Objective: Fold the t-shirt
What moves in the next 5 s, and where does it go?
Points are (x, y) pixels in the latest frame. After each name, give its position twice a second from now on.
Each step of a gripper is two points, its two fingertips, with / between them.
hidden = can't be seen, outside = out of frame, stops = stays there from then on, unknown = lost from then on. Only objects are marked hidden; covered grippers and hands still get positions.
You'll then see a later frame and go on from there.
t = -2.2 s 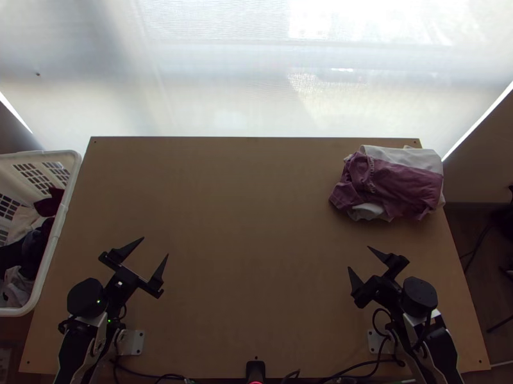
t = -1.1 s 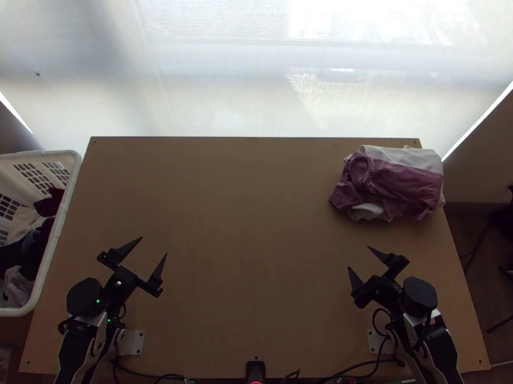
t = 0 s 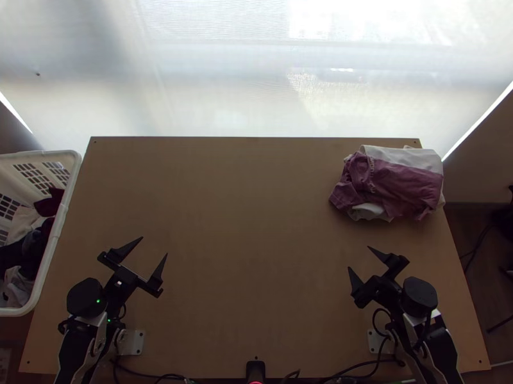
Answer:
robot's left gripper: (147, 240)/(171, 259) (147, 241)/(171, 259) (147, 241)/(171, 259) (158, 245)/(179, 266) (157, 244)/(178, 266) (126, 230)/(154, 245) (40, 210)/(78, 208) outside outside outside/(5, 257) outside/(5, 275)
robot's right gripper: (346, 271)/(366, 248) (337, 278)/(354, 253) (332, 284)/(345, 257) (333, 299)/(335, 272) (338, 294)/(340, 268) (326, 270)/(335, 246) (301, 207)/(325, 179) (254, 165)/(282, 139) (231, 155)/(258, 129) (227, 160)/(254, 136) (225, 163)/(252, 138)

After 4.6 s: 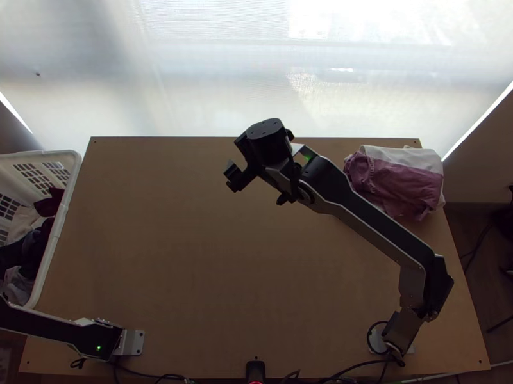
light grey t-shirt: (14, 286) (14, 286) (14, 286) (14, 281) (13, 276) (13, 270) (46, 254) (119, 240) (173, 240) (202, 244) (206, 247)
robot's left gripper: outside/(4, 260) outside/(7, 277) outside/(20, 277) (19, 274)/(19, 274) outside outside (34, 213)/(34, 213) (129, 203)/(129, 203) (202, 207)/(202, 207) (246, 208)/(258, 228) (192, 186)/(209, 210)
robot's right gripper: (226, 161)/(253, 136) (225, 163)/(252, 139) (225, 163)/(252, 138) (225, 162)/(251, 137) (225, 161)/(252, 137) (228, 157)/(255, 132) (247, 156)/(276, 132) (293, 167)/(324, 146) (318, 182)/(350, 161) (332, 189)/(365, 170) (318, 202)/(347, 183)

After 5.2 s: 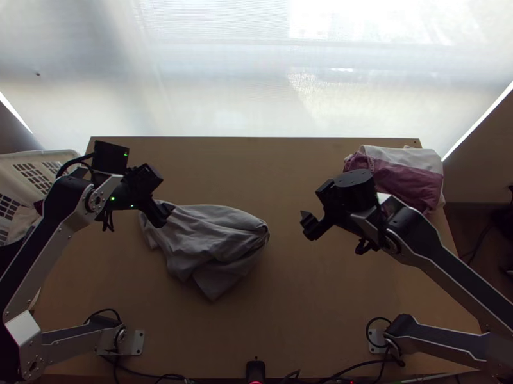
light grey t-shirt: (206, 247) (206, 247) (206, 247) (207, 247) (218, 241) (238, 224) (250, 216) stops
robot's left gripper: (158, 187)/(175, 211) (126, 205)/(145, 226) (137, 213)/(153, 228) (159, 224)/(159, 224) (155, 238)/(155, 238) (191, 250)/(191, 250) (238, 236)/(245, 256) (198, 188)/(215, 209) (147, 197)/(169, 214) (137, 211)/(161, 227) (134, 217)/(158, 232)
robot's right gripper: (298, 213)/(324, 190) (246, 249)/(263, 219) (237, 260)/(251, 231) (248, 243)/(248, 241) (256, 216)/(256, 216) (252, 169)/(253, 169) (256, 166)/(276, 148) (262, 200)/(283, 177) (249, 264)/(260, 233) (238, 287)/(245, 257) (231, 282)/(235, 265)

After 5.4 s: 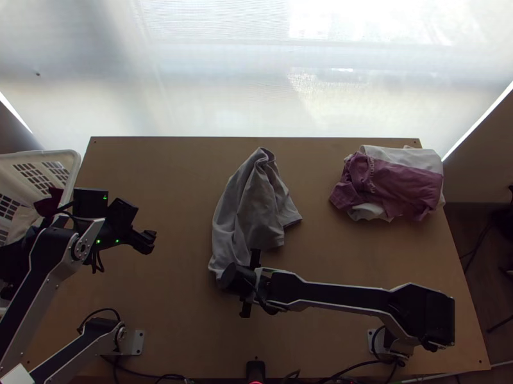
light grey t-shirt: (251, 218) (252, 216) (275, 201) (302, 187) (328, 189) (342, 207) (333, 228) (331, 231) stops
robot's left gripper: (132, 220)/(156, 235) (129, 220)/(154, 236) (146, 219)/(169, 238) (172, 220)/(192, 242) (218, 222)/(231, 249) (244, 205)/(260, 229) (246, 203)/(261, 226) (249, 194)/(263, 215) (251, 198)/(264, 220) (255, 211)/(269, 233) (256, 216)/(273, 232)
robot's right gripper: (236, 276)/(236, 275) (237, 263)/(237, 262) (254, 218)/(254, 218) (332, 125)/(333, 125) (405, 94)/(406, 94) (397, 140)/(397, 140) (376, 214)/(377, 213) (377, 229)/(377, 229) stops

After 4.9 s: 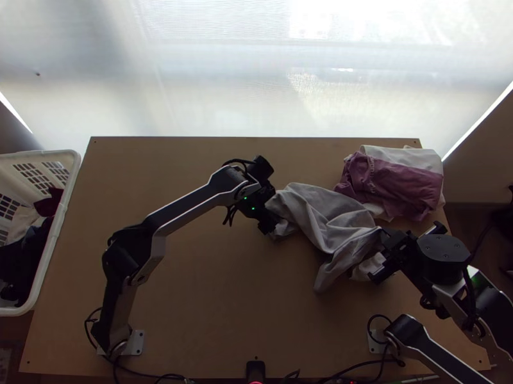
light grey t-shirt: (330, 231) (330, 231) (330, 231) (330, 231) (324, 230) (294, 225) (281, 228) (271, 238) (262, 253) (258, 258) (258, 258)
robot's left gripper: (255, 214)/(271, 231) (260, 218)/(278, 232) (265, 217)/(281, 229) (271, 226)/(282, 234) (267, 221)/(267, 221) (209, 190)/(209, 190) (141, 191)/(141, 191) (155, 264)/(155, 264) (155, 279)/(169, 302) (158, 222)/(173, 251) (172, 224)/(178, 251)
robot's right gripper: (378, 228)/(379, 228) (378, 227)/(379, 227) (377, 228)/(377, 227) (377, 227)/(377, 227) (379, 222)/(380, 221) (376, 203)/(377, 203) (391, 192)/(392, 192) (381, 200)/(381, 200) (374, 210)/(374, 210) (371, 210)/(371, 210) (368, 209)/(368, 209)

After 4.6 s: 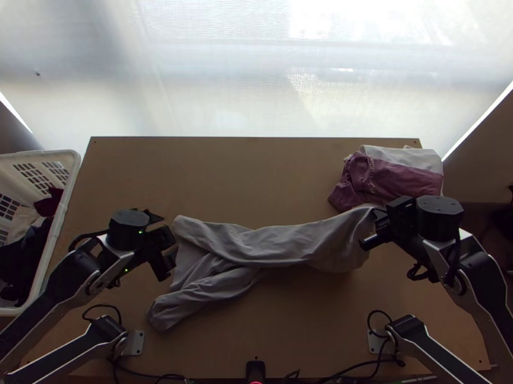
light grey t-shirt: (258, 258) (258, 258) (258, 258) (258, 258) (258, 258) (258, 257) (250, 250) (240, 224) (239, 182) (229, 206) (231, 246)
robot's left gripper: (162, 219)/(176, 248) (173, 226)/(178, 252) (175, 222)/(179, 246) (171, 213)/(175, 237) (178, 215)/(182, 238) (184, 229)/(184, 229) (162, 206)/(162, 206) (114, 175)/(114, 175) (45, 142)/(45, 142) (13, 173)/(13, 173) outside
robot's right gripper: (370, 210)/(371, 209) (367, 209)/(368, 209) (367, 208)/(367, 208) (367, 210)/(367, 210) (367, 211)/(367, 211) (367, 210)/(367, 210) (364, 201)/(364, 201) (370, 165)/(371, 165) (403, 124)/(403, 124) (411, 162)/(411, 162) (438, 200)/(439, 200)

